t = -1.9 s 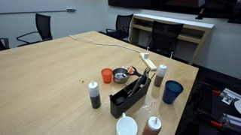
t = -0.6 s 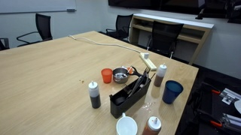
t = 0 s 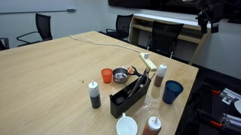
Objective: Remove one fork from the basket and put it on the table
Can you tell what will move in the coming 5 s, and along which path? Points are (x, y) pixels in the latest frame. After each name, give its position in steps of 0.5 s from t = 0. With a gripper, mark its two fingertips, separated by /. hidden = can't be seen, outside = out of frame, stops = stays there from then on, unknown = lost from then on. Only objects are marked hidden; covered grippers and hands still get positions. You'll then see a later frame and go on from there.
silver metal fork: (146, 84) (146, 84) (146, 84) (146, 84) (146, 84) (146, 84) (146, 84) (146, 84) (145, 84) (143, 86) (140, 87)
robot gripper: (204, 33)/(215, 32) (183, 43)/(198, 44) (174, 44)/(193, 45) (165, 49)/(182, 50) (148, 60)/(163, 63) (144, 62)/(159, 65) (142, 67)/(157, 71) (141, 72)/(155, 77) (139, 78)/(153, 83) (142, 80)/(150, 83) (145, 82)/(147, 84)

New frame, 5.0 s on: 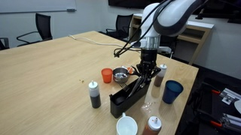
silver metal fork: (140, 87) (146, 82) (149, 73) (148, 55) (147, 42) (150, 41) (151, 45) (149, 59) (146, 66) (146, 67) (147, 71)
black cutlery basket: (130, 97) (133, 99) (135, 100) stops
robot gripper: (145, 82)/(147, 84) (152, 75)/(154, 76) (156, 64)/(159, 65) (155, 46)/(158, 46) (154, 35)/(156, 35) (156, 35)/(158, 35) (155, 40)/(158, 39) (151, 55)/(153, 53) (146, 61)/(148, 59) (143, 63)/(145, 61) (141, 66)/(143, 64)

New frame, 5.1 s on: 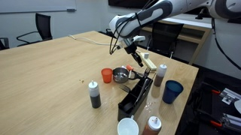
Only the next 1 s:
robot gripper: (141, 67)/(143, 65) (136, 67)/(138, 64) (135, 66)/(138, 64)

